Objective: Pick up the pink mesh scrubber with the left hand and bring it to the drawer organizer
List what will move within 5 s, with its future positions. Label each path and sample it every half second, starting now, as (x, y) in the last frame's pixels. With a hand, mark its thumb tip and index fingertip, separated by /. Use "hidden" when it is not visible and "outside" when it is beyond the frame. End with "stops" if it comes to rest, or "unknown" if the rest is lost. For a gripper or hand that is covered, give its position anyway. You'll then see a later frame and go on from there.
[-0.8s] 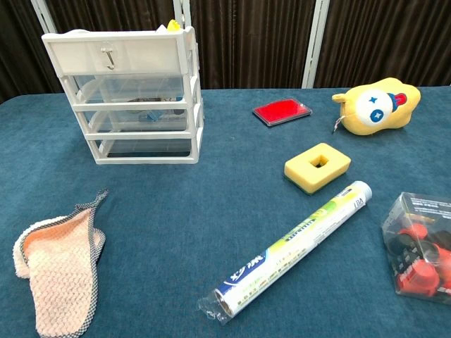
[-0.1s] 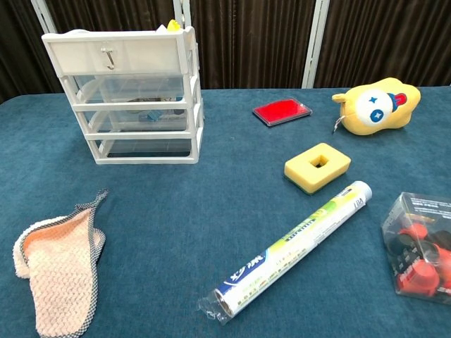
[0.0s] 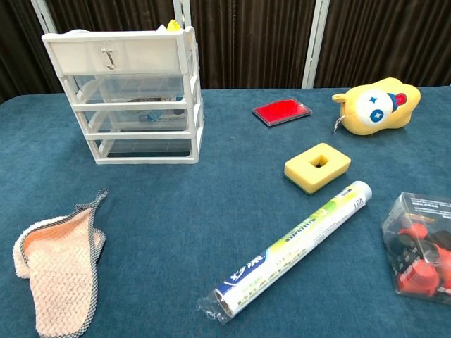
pink mesh scrubber cloth: (61, 271) (61, 271) (60, 261) (78, 186) (92, 121) (90, 112) (85, 116) (84, 114) (89, 110) (93, 111) (88, 113)
left robot hand: outside (8, 294)/(46, 242) (28, 272)/(38, 241) (54, 189)/(53, 167) (70, 125)/(68, 102) (70, 119)/(65, 94) (65, 123)/(58, 97) (64, 122)/(57, 96) (67, 119)/(61, 92) (73, 120)/(66, 93) (68, 122)/(61, 95)

